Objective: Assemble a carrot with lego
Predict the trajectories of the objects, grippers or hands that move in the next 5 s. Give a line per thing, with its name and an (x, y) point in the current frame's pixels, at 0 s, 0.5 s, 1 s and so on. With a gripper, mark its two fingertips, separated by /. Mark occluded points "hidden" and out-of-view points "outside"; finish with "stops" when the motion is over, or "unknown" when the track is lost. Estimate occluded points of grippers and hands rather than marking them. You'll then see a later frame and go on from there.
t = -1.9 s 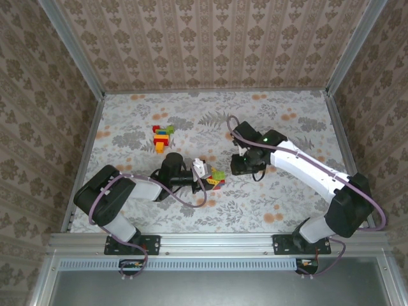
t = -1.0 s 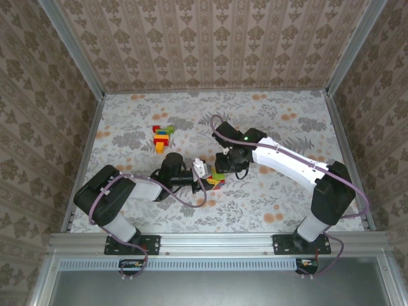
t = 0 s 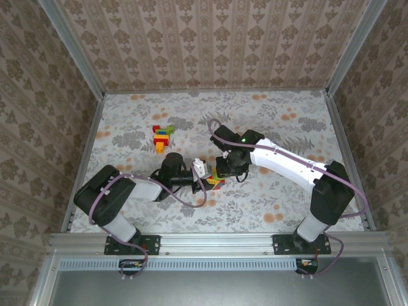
green and red lego assembly: (215, 175) (215, 175) (217, 174) (217, 174) (217, 174) (217, 173) (217, 162) (216, 150) (211, 137) (205, 134) (200, 132)
red and blue lego stack: (217, 182) (217, 182) (217, 182) (217, 182) (217, 182) (217, 182) (215, 174) (212, 165) (205, 155) (200, 164) (200, 164)
robot's left gripper: (218, 174)/(219, 181) (218, 174)/(219, 181) (218, 174)/(219, 180) (218, 173)/(219, 180) (218, 173)/(219, 180) (218, 173)/(220, 180) (222, 163)/(224, 168) (212, 153)/(216, 155) (207, 141)/(211, 142) (201, 136)/(205, 136) (200, 140)/(204, 139)
robot's right gripper: (220, 176)/(227, 175) (219, 176)/(226, 175) (219, 175)/(226, 174) (219, 176)/(226, 175) (216, 176)/(228, 175) (215, 166)/(233, 164) (245, 149)/(263, 150) (244, 162)/(261, 162) (245, 166)/(262, 166) stops

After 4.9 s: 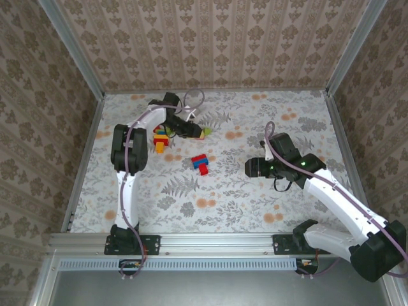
green and red lego assembly: (203, 133) (189, 126) (175, 118) (161, 111) (161, 111) (161, 111) (163, 112) (169, 115) (174, 117) (180, 118) (182, 119)
red and blue lego stack: (200, 164) (200, 164) (201, 164) (201, 164) (202, 164) (205, 165) (210, 166) (213, 172) (211, 178) stops
robot's left gripper: (200, 137)/(204, 137) (192, 133)/(195, 133) (160, 117)/(163, 116) (160, 117)/(163, 116) (160, 117)/(163, 116) (160, 117)/(163, 116) (162, 118)/(165, 117) (169, 120)/(171, 119) (173, 123)/(176, 122) (178, 123)/(181, 122) (181, 124)/(184, 124)
robot's right gripper: (246, 169)/(261, 169) (216, 173)/(232, 168) (191, 163)/(208, 155) (189, 165)/(205, 155) (190, 164)/(206, 155) (195, 165)/(206, 159) (203, 163)/(215, 157) (206, 180)/(218, 171) (203, 182)/(215, 174) (202, 185)/(215, 177) (204, 185)/(216, 179)

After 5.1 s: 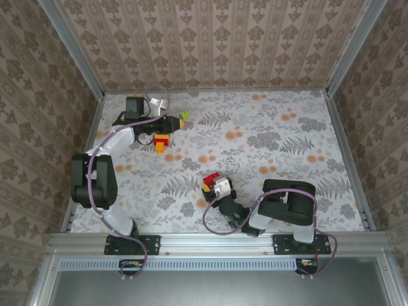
green and red lego assembly: (182, 119) (184, 120) (185, 120) (190, 124) (199, 132) (211, 154) (210, 166) (213, 178) (216, 179) stops
red and blue lego stack: (212, 181) (213, 184) (215, 186) (217, 187) stops
robot's left gripper: (181, 124)/(184, 124) (183, 125)/(187, 124) (184, 125)/(188, 124) (185, 124)/(188, 124) (187, 126)/(191, 127) (208, 157)/(213, 161) (205, 168)/(210, 174) (211, 178)/(215, 185) (215, 180)/(219, 186) stops
robot's right gripper: (204, 186)/(217, 179) (205, 188)/(218, 182) (207, 194)/(222, 186) (204, 193)/(225, 183) (215, 184)/(239, 173) (251, 177)/(276, 169) (245, 181)/(269, 171) (246, 178)/(271, 169) (242, 179)/(266, 170) stops

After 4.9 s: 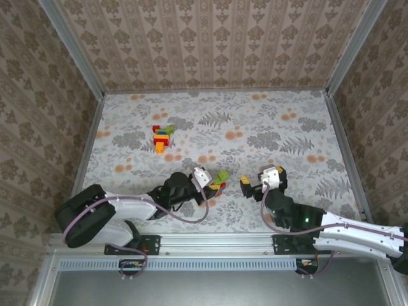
robot's right gripper: (243, 177)/(267, 168) (243, 176)/(268, 168) (243, 176)/(268, 168) (237, 172)/(261, 163) (229, 165)/(252, 160) (221, 177)/(241, 172) (218, 182)/(237, 176) (215, 182)/(234, 176) stops

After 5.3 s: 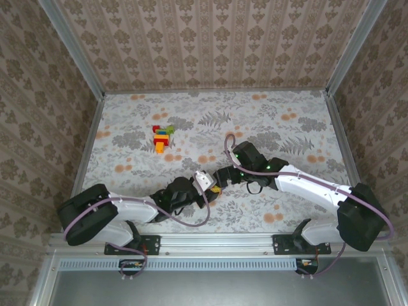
robot's left gripper: (216, 181)/(221, 188) (215, 180)/(220, 186) (214, 181)/(219, 188) (216, 183)/(220, 189) (217, 181)/(221, 188) (217, 181)/(222, 188) (217, 182)/(222, 189) (216, 181)/(222, 189) (214, 177)/(221, 187) (208, 173)/(219, 191) (199, 170)/(212, 191)

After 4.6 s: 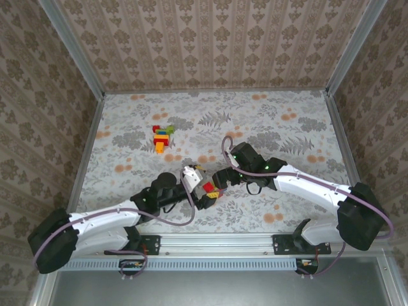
green and red lego assembly: (214, 184) (214, 184) (215, 184) (215, 184) (217, 184) (220, 185) (220, 186) (220, 187) stops
robot's left gripper: (206, 172)/(219, 192) (198, 170)/(211, 190) (197, 170)/(210, 190) (195, 170)/(209, 189) (195, 170)/(209, 189) (195, 170)/(209, 189) (195, 170)/(209, 189) (195, 170)/(209, 189) (195, 170)/(209, 189) (194, 169)/(208, 189) (199, 173)/(211, 193)
robot's right gripper: (215, 181)/(234, 174) (215, 181)/(234, 174) (219, 184)/(238, 177) (217, 182)/(236, 176) (219, 183)/(238, 177) (222, 182)/(241, 177) (222, 182)/(242, 177) (221, 184)/(240, 179) (223, 187)/(242, 180) (223, 187)/(243, 179) (224, 177)/(244, 168)

